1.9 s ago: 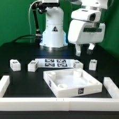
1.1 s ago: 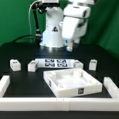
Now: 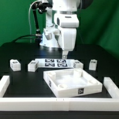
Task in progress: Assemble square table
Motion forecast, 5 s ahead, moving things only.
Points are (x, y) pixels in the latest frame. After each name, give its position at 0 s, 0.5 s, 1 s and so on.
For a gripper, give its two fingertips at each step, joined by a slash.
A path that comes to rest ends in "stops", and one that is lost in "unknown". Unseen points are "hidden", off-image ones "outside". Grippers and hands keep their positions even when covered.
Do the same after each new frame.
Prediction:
white square tabletop: (72, 82) (72, 82) (72, 82) (72, 82) (70, 81) (76, 83) (83, 85) (88, 87) (88, 87) stops
gripper: (64, 58)/(61, 53) (65, 61)/(62, 56) (63, 72)/(57, 67) (61, 75)/(57, 72) (59, 74)/(59, 73) (59, 74)/(59, 73) (66, 79)/(66, 79) (79, 80)/(79, 80) (79, 81)/(79, 80) (80, 84)/(77, 77) (80, 84)/(77, 77)

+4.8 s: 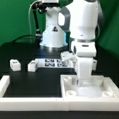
gripper: (80, 84)/(77, 77) (81, 80)/(80, 73) (91, 68)/(97, 64) (91, 67)/(101, 64) (90, 59)/(105, 60) (88, 56)/(103, 57) (85, 56)/(100, 57) (90, 57)/(105, 59) (90, 58)/(104, 60) (90, 59)/(105, 60) (85, 60)/(99, 62)

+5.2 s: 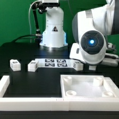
white table leg: (93, 65) (93, 65) (92, 65) (91, 65) (91, 64) (90, 64) (90, 64) (90, 64) (90, 64) (90, 64) (91, 56)
gripper: (86, 60)/(101, 63) (89, 61)/(101, 63) (95, 62)/(95, 62) (95, 62)/(95, 62) (90, 61)/(100, 62) (88, 59)/(102, 60) (85, 59)/(100, 61) (82, 62)/(96, 65) (85, 62)/(97, 65) (88, 62)/(94, 64) (89, 60)/(96, 61)

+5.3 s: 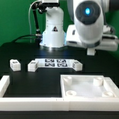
white table leg: (91, 50) (93, 47) (97, 46) (102, 46) (104, 47) (106, 50) (107, 56) (108, 68) (110, 75) (109, 80) (110, 83)
gripper: (89, 47)/(95, 47) (90, 51)/(97, 52) (93, 45)/(102, 45) (93, 43)/(102, 43) (99, 44)/(108, 44) (99, 47)/(109, 46) (101, 48)/(110, 48) (102, 67)/(111, 66) (104, 72)/(113, 71) (104, 76)/(113, 75) (104, 80)/(113, 79)

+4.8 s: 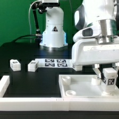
white table leg: (109, 82) (111, 83) (111, 84) (111, 84) (111, 84) (111, 84) (111, 84) (110, 84) stops
gripper: (103, 79)/(112, 78) (106, 80)/(115, 79) (102, 80)/(118, 79) (100, 80)/outside (99, 79)/outside (98, 79)/outside (101, 80)/(118, 80) (105, 80)/(115, 81) (107, 78)/(115, 82) (109, 78)/(114, 81) (101, 76)/outside

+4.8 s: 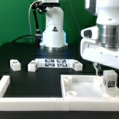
gripper: (102, 76)/outside (98, 77)/outside (104, 79)/(118, 80) (107, 79)/(117, 81) (109, 79)/(115, 81) (102, 79)/outside (97, 80)/outside (102, 79)/outside (106, 79)/(116, 80) (111, 79)/(115, 82) (105, 78)/(118, 83)

